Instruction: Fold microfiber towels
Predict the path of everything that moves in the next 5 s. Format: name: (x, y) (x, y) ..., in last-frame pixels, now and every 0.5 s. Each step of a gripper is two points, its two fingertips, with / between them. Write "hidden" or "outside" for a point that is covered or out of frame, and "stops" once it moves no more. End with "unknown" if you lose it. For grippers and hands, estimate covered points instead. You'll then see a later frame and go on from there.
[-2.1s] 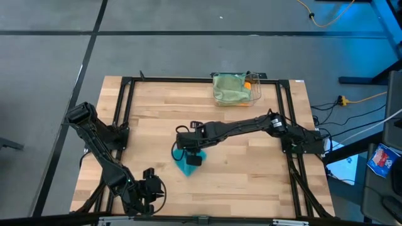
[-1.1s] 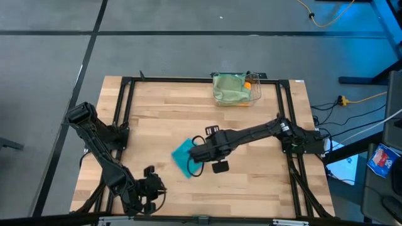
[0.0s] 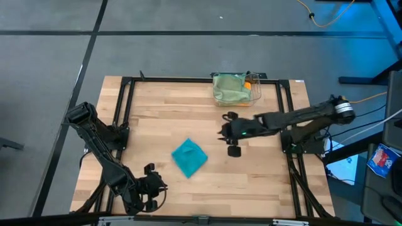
teal microfiber towel: (189, 158) (189, 158) (189, 158) (189, 158) (189, 158) (187, 157) (186, 156) (185, 156) (185, 156) (184, 153) (183, 151)
robot's left gripper: (167, 187)/(167, 189) (171, 181)/(171, 183) (172, 178)/(173, 180) (172, 178)/(172, 180) (179, 158)/(179, 160) (171, 154)/(172, 155) (173, 151)/(174, 152) (175, 149)/(176, 150) stops
robot's right gripper: (220, 139)/(220, 134) (198, 153)/(197, 149) (187, 155)/(187, 150) (192, 133)/(193, 129) (207, 127)/(209, 122) (209, 141)/(209, 136) (205, 166)/(202, 161) (200, 172)/(196, 163) (199, 170)/(195, 161) (192, 162)/(189, 154) (193, 156)/(188, 148)

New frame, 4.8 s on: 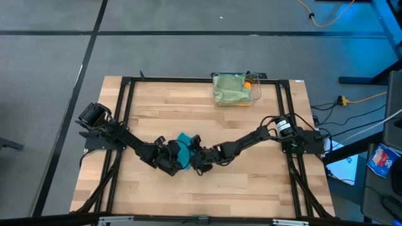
teal microfiber towel: (184, 151) (183, 150) (182, 151) (181, 149) (187, 141) (207, 108) (233, 74) (239, 79) (231, 85) stops
robot's left gripper: (177, 151)/(178, 152) (178, 151)/(179, 153) (178, 152)/(179, 153) (179, 156)/(180, 157) (171, 169)/(172, 171) stops
robot's right gripper: (192, 153)/(188, 145) (190, 152)/(187, 144) (187, 160)/(183, 154) (187, 156)/(185, 153) (191, 142)/(191, 142) (211, 108)/(211, 108) (239, 78)/(239, 77) (251, 76)/(251, 76) (239, 85)/(239, 85) (222, 90)/(224, 89) (224, 94)/(229, 89)

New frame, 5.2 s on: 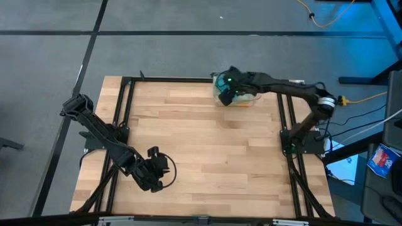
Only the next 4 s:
robot's left gripper: (169, 169)/(169, 171) (169, 157)/(169, 159) (166, 140)/(166, 142) stops
robot's right gripper: (225, 92)/(231, 87) (233, 109)/(236, 102) (248, 118)/(248, 109) (256, 121)/(255, 112) (256, 127)/(254, 117) (251, 134)/(250, 125) stops

